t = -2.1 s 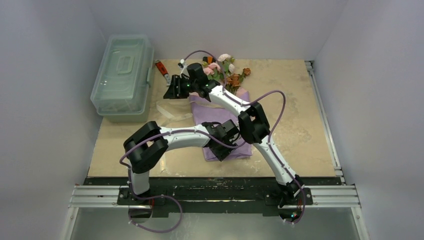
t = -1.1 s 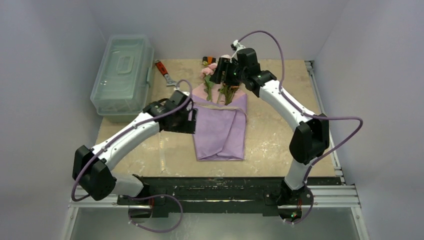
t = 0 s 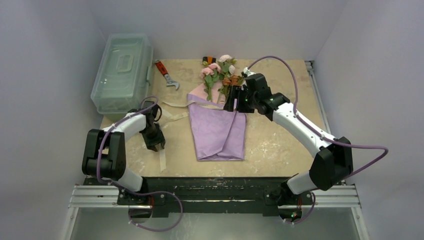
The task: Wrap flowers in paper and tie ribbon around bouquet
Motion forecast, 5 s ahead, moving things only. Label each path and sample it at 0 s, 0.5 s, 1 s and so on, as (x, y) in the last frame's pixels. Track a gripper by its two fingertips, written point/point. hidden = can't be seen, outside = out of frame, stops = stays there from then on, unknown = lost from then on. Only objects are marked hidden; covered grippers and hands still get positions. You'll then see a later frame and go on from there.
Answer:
cream ribbon: (180, 114) (180, 114) (181, 111) (189, 107) (197, 101) (199, 94) (198, 96) (198, 100) (198, 101) stops
robot's left gripper: (158, 150)/(163, 148) (159, 150)/(159, 150) (165, 140)/(165, 140) (177, 105)/(177, 105) (206, 81)/(206, 81) (216, 56)/(216, 56) (202, 61)/(202, 61) (210, 78)/(210, 78) (214, 77)/(214, 77) (211, 78)/(211, 78) (224, 83)/(224, 83)
robot's right gripper: (225, 107)/(237, 108) (226, 108)/(239, 110) (227, 108)/(240, 110) (232, 109)/(246, 107) (233, 111)/(245, 104) (234, 113)/(245, 105) (235, 107)/(247, 99) (233, 109)/(243, 100) (235, 108)/(235, 108) (240, 107)/(240, 107) (233, 118)/(233, 118)

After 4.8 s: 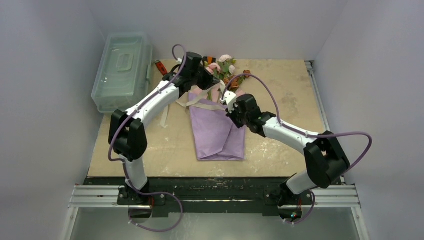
cream ribbon: (198, 103) (201, 105) (204, 108) (207, 110) (207, 110) (206, 109) (204, 108) (205, 109) (211, 109) (214, 110) (221, 111)
robot's left gripper: (219, 80)/(219, 80) (227, 95)/(227, 95) (229, 106)/(229, 106) (228, 107)/(229, 107) (223, 107)/(228, 106) (211, 105)/(223, 101) (190, 99)/(204, 95) (170, 103)/(188, 99) (191, 114)/(204, 115) (197, 123)/(206, 123) (196, 125)/(204, 125)
robot's right gripper: (233, 118)/(233, 118) (234, 113)/(234, 113) (234, 113)/(234, 113) (233, 107)/(233, 107) (235, 106)/(235, 106) (233, 102)/(234, 102) (232, 107)/(239, 101) (227, 99)/(236, 96) (221, 113)/(227, 113) (222, 117)/(222, 117) (236, 114)/(236, 114)

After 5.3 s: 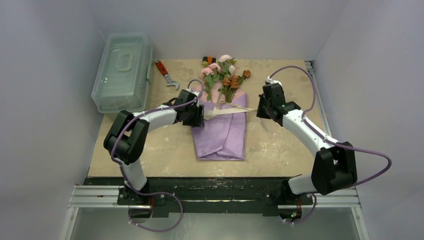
cream ribbon: (225, 111) (225, 112) (229, 110) (232, 107) (236, 107) (239, 107) (243, 112) (246, 117) (245, 117) (240, 117) (232, 118)
robot's left gripper: (196, 125)/(203, 125) (196, 125)/(203, 125) (195, 125)/(203, 125) (195, 125)/(203, 125) (195, 125)/(202, 125) (195, 125)/(202, 125) (195, 125)/(202, 125) (195, 125)/(202, 125) (195, 125)/(202, 125) (194, 127)/(201, 127) (178, 111)/(195, 109)
robot's right gripper: (259, 113)/(259, 113) (265, 113)/(265, 113) (272, 104)/(272, 104) (283, 98)/(283, 98) (292, 96)/(292, 96) (304, 94)/(304, 94) (304, 111)/(304, 111) (283, 98)/(297, 111) (253, 108)/(259, 123) (253, 117)/(255, 121) (254, 120)/(254, 120)

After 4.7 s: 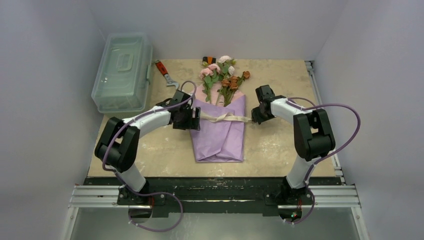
cream ribbon: (237, 118) (228, 117) (228, 117) (228, 117) (228, 119) (228, 119) (228, 119) (228, 119) (228, 117) (232, 114) (233, 114)
robot's left gripper: (186, 128)/(199, 129) (175, 104)/(190, 101) (179, 111)/(190, 108) (185, 111)/(195, 108) (183, 108)/(195, 104) (188, 111)/(193, 110) (188, 112)/(192, 111) (188, 110)/(190, 109) (183, 107)/(183, 107) (170, 118)/(170, 118) (155, 117)/(155, 117)
robot's right gripper: (254, 119)/(254, 119) (254, 120)/(254, 120) (253, 120)/(253, 120) (253, 120)/(253, 120) (252, 120)/(252, 120) (251, 118)/(251, 118) (251, 118)/(251, 118) (250, 117)/(250, 117) (253, 117)/(253, 117) (277, 107)/(277, 107) (295, 104)/(295, 104)

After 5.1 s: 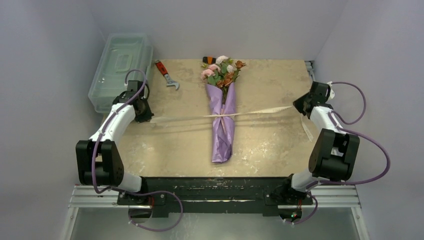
cream ribbon: (233, 115) (232, 115) (231, 118) (231, 120) (229, 124) (223, 129) (220, 129) (218, 129) (216, 129) stops
purple wrapping paper: (223, 121) (220, 119) (222, 122) (225, 125) (223, 127) (221, 130) stops
robot's left gripper: (148, 120)/(148, 120) (138, 121)/(138, 121) (138, 128)/(138, 128) (132, 127)/(132, 127) (129, 131)/(129, 131) (138, 138)/(141, 136) (136, 139)/(149, 131) (152, 134)/(166, 130) (156, 134)/(169, 131) (157, 132)/(170, 129) (160, 131)/(172, 129)
robot's right gripper: (296, 104)/(296, 104) (302, 106)/(302, 106) (309, 111)/(309, 111) (313, 112)/(313, 112) (312, 113)/(312, 113) (299, 111)/(306, 123) (270, 107)/(284, 112) (256, 132)/(267, 121) (256, 135)/(264, 123) (256, 132)/(256, 132) (252, 118)/(252, 118)

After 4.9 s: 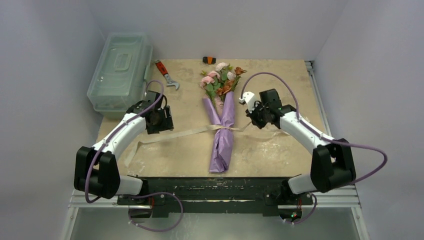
robot's left gripper: (160, 132)/(172, 129) (163, 130)/(174, 128) (164, 131)/(175, 128) (165, 133)/(176, 130) (166, 133)/(176, 130) (166, 132)/(176, 130) (166, 132)/(176, 130) (166, 132)/(176, 130) (166, 132)/(176, 130) (155, 133)/(170, 130) (148, 136)/(166, 132)
robot's right gripper: (253, 123)/(253, 123) (226, 109)/(226, 109) (205, 121)/(213, 111) (228, 118)/(238, 105) (225, 128)/(230, 119) (222, 128)/(225, 122) (221, 129)/(221, 129) (216, 110)/(216, 110) (203, 110)/(203, 110) (196, 119)/(197, 116) (200, 118)/(208, 102)

